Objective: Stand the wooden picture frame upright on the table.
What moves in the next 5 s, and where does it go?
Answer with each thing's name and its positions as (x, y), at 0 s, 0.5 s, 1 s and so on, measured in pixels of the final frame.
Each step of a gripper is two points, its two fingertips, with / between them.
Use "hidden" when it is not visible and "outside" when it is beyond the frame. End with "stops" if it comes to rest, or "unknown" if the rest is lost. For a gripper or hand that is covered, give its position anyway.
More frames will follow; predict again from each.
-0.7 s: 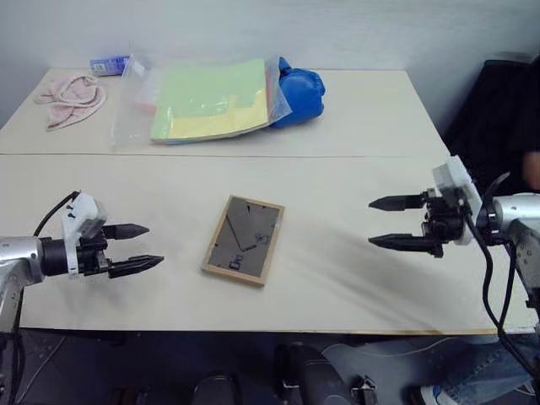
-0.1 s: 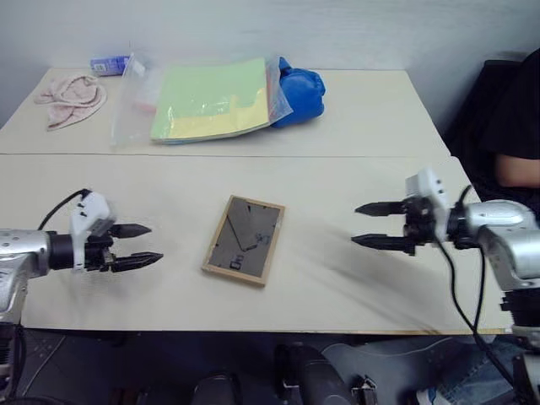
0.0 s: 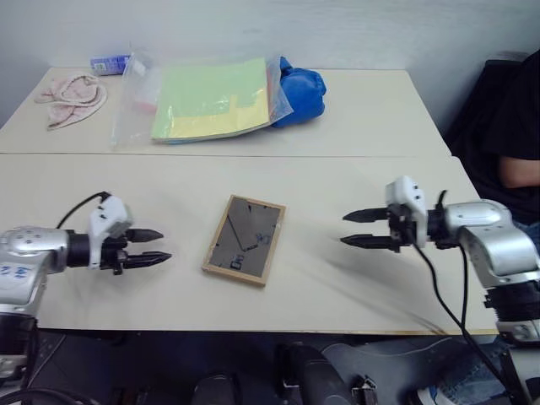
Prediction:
wooden picture frame: (244, 240) (254, 242) (261, 242) (262, 240) (262, 234) (266, 224) (271, 212) (269, 207) (269, 204) (263, 201) (262, 197)
left gripper: (164, 235)/(172, 256) (198, 245)/(204, 251) (223, 254)/(226, 252) (239, 259)/(245, 256) (254, 258)/(261, 253) (255, 252)/(261, 249) (260, 242)/(265, 239) (256, 237)/(261, 233) (256, 234)/(261, 231) (199, 215)/(209, 223) (167, 196)/(185, 222)
right gripper: (343, 218)/(340, 240) (314, 227)/(312, 236) (296, 242)/(295, 244) (292, 254)/(292, 256) (297, 243)/(297, 250) (296, 214)/(293, 235) (292, 189)/(283, 222) (329, 178)/(319, 219) (301, 174)/(298, 202) (279, 178)/(279, 194) (275, 197)/(273, 208)

